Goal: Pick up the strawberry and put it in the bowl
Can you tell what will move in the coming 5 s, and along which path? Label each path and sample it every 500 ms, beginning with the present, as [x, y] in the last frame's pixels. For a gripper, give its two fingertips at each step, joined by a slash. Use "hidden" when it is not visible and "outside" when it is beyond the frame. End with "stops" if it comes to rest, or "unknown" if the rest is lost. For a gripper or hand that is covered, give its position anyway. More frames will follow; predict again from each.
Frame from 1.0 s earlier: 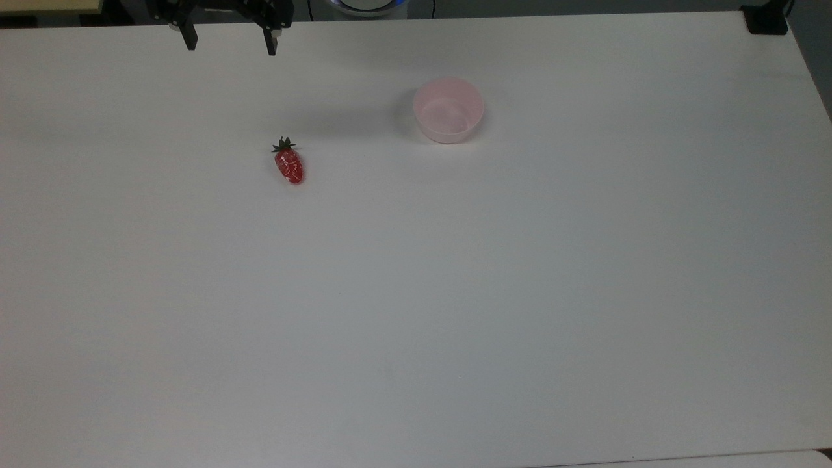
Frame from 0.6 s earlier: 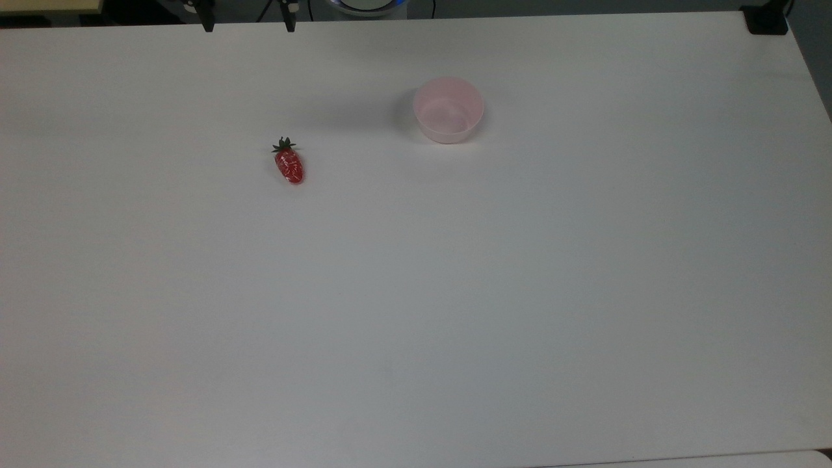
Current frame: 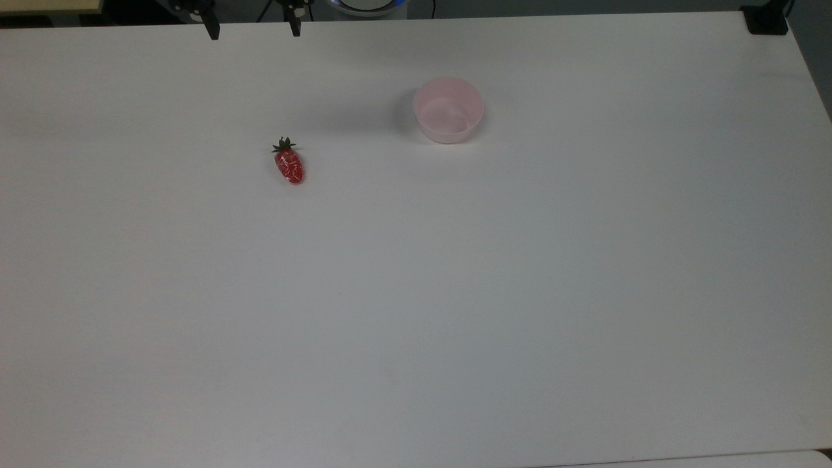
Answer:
red strawberry: [289, 162] [289, 162] [289, 162] [289, 162] [289, 162] [289, 162] [289, 162] [288, 162] [295, 146] [366, 102] [449, 83]
gripper: [222, 39]/[294, 36] [225, 53]/[296, 47] [238, 73]/[306, 67] [225, 89]/[293, 85] [257, 112]/[320, 106] [259, 153]/[311, 141] [278, 177]/[316, 166] [286, 177]/[308, 170] [258, 164]/[283, 159] [358, 118]/[382, 110] [443, 98]/[463, 88]

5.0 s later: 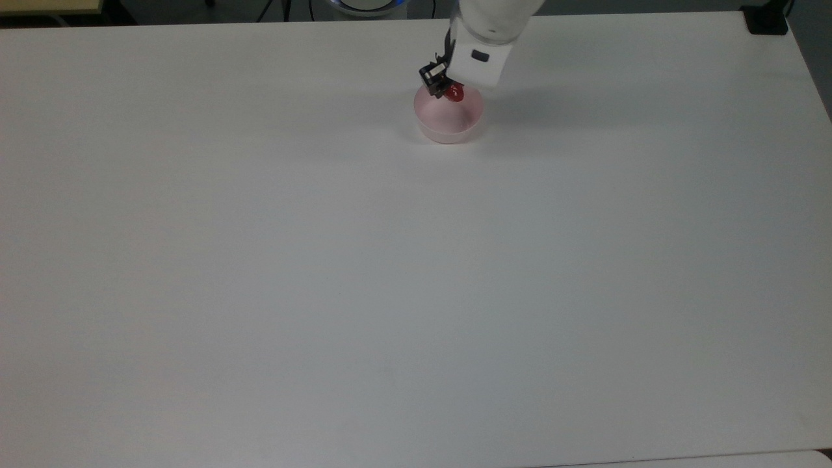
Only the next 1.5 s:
red strawberry: [454, 82] [453, 101] [450, 112] [454, 108]
gripper: [445, 97]/[465, 88] [445, 106]/[482, 92] [416, 102]/[472, 95] [286, 54]/[357, 63]

